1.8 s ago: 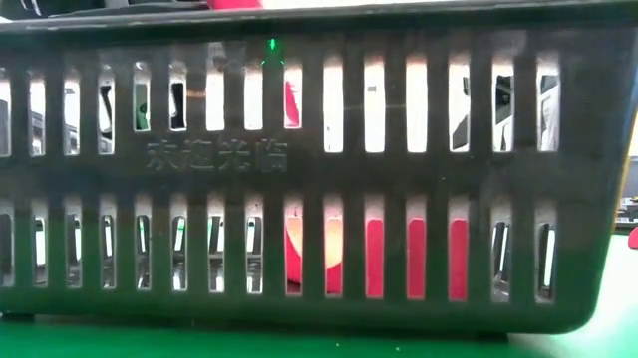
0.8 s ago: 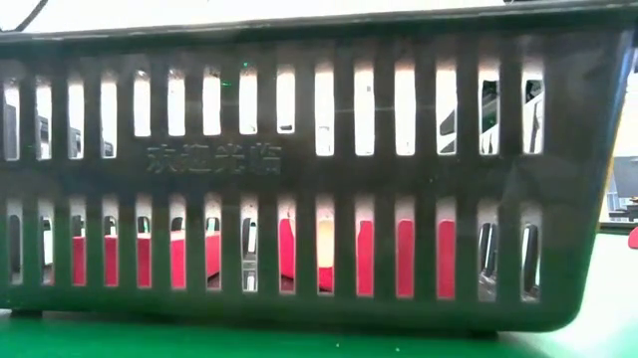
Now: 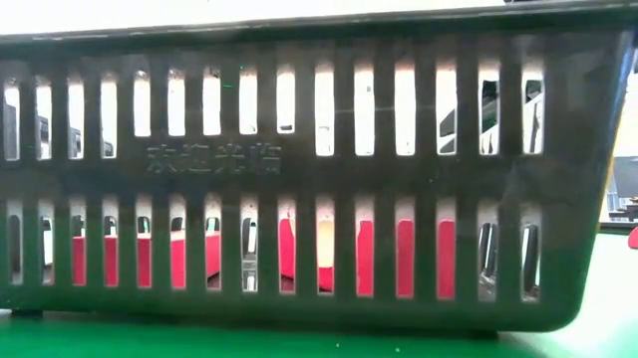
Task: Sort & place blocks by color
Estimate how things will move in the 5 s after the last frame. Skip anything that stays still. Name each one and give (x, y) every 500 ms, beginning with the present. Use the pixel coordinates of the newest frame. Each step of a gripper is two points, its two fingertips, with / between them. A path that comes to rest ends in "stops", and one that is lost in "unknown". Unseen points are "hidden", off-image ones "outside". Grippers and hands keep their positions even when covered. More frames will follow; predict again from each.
left gripper: outside outside outside (155, 117)/(179, 101) (285, 123)/(306, 116) (337, 94)/(349, 87) (341, 101)/(357, 93) (344, 100)/(364, 91) (347, 99)/(371, 89) (341, 107)/(358, 98) (326, 132)/(341, 123)
right gripper: (440, 127)/(459, 133) (439, 123)/(457, 131) (438, 115)/(443, 148) (437, 101)/(441, 137) (423, 107)/(437, 117) (397, 106)/(417, 114) (351, 102)/(379, 111) (350, 102)/(378, 110) (349, 101)/(377, 109) (412, 103)/(432, 114) outside

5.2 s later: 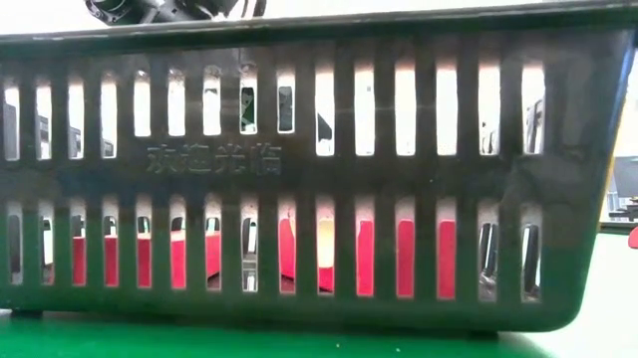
small red block: (635, 237) (635, 237) (635, 237) (635, 237) (635, 237) (636, 237) (636, 238) hidden (403, 98) (369, 87) (366, 78)
left gripper: (319, 145)/(335, 135) (319, 146)/(335, 138) (319, 147)/(334, 140) (319, 147)/(334, 140) (319, 147)/(334, 140) (317, 150)/(331, 143) (320, 141)/(334, 132) (332, 117)/(346, 104) (345, 87)/(362, 79) (349, 62)/(369, 54) (349, 62)/(371, 54)
right gripper: outside outside outside outside outside outside outside (451, 105)/(467, 124) (402, 90)/(418, 111) (361, 103)/(383, 89) (360, 93)/(381, 81)

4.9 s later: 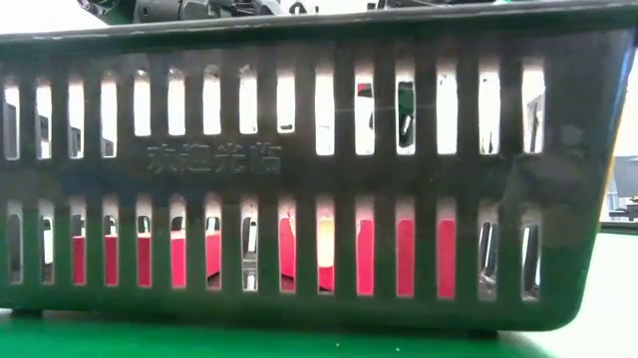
small red block: (366, 78) (366, 78) (362, 77) (348, 54) hidden (180, 93) (171, 168) (161, 243) stops
left gripper: (349, 62)/(371, 54) (349, 64)/(371, 57) (347, 66)/(368, 60) (338, 48)/(353, 45) (266, 34)/(287, 28) (195, 96)/(222, 78) (169, 107)/(206, 105) (188, 74)/(231, 80) (242, 51)/(280, 42) (268, 53)/(307, 43) (295, 56)/(334, 44)
right gripper: (359, 93)/(381, 82) (367, 91)/(383, 80) (373, 89)/(386, 79) (381, 87)/(394, 84) (414, 92)/(425, 105) (429, 93)/(439, 108) (427, 92)/(438, 108) (430, 90)/(446, 105) (438, 90)/(457, 105) (435, 99)/(449, 118) (433, 109)/(441, 131)

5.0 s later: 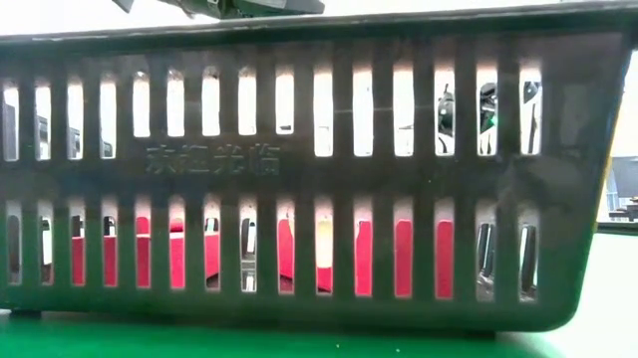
left gripper: (295, 56)/(334, 44) (295, 60)/(331, 48) (295, 60)/(329, 48) (292, 61)/(325, 49) (288, 63)/(320, 51) (282, 66)/(314, 54) (276, 70)/(307, 59) (271, 75)/(303, 65) (269, 78)/(301, 69) (269, 80)/(301, 72) (272, 88)/(303, 81)
right gripper: (433, 109)/(441, 131) (429, 109)/(439, 131) (427, 111)/(439, 133) (428, 108)/(440, 128) (430, 106)/(445, 142) (432, 101)/(443, 141) (433, 99)/(441, 140) (430, 111)/(439, 144) (430, 114)/(440, 133) (430, 104)/(442, 115) (430, 103)/(441, 132)

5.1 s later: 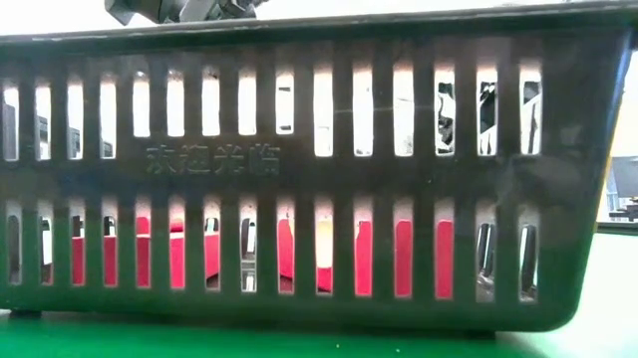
left gripper: (273, 89)/(303, 84) (273, 92)/(304, 87) (273, 92)/(304, 87) (275, 95)/(305, 92) (275, 97)/(305, 93) (275, 96)/(305, 92) (274, 92)/(304, 88) (270, 80)/(302, 71) stops
right gripper: (431, 103)/(441, 137) (429, 97)/(443, 137) (431, 95)/(441, 141) (437, 123)/(463, 137) (437, 113)/(443, 137) (430, 105)/(439, 118) (435, 116)/(440, 134) (438, 107)/(458, 120) (440, 130)/(463, 133) (436, 125)/(445, 147) (422, 115)/(437, 140)

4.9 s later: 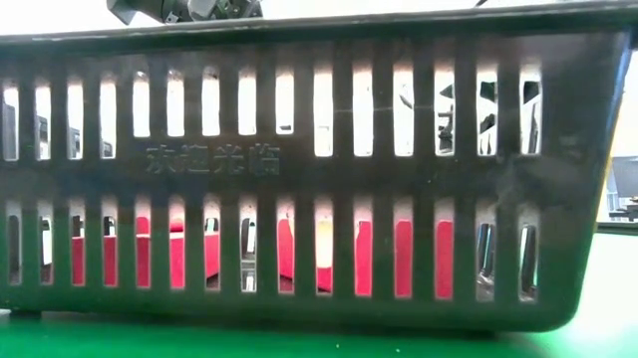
left gripper: (269, 78)/(301, 68) (271, 76)/(303, 66) (264, 112)/(291, 99) (260, 130)/(284, 116) (231, 123)/(259, 109) (139, 111)/(172, 97) (55, 111)/(90, 95) outside outside outside outside
right gripper: (427, 115)/(439, 141) (403, 115)/(431, 135) (363, 125)/(383, 139) (333, 141)/(356, 143) (319, 152)/(350, 145) (337, 134)/(364, 133) (382, 116)/(402, 121) (418, 131)/(440, 135) (447, 149)/(469, 147) (477, 133)/(488, 147) (477, 133)/(488, 147)

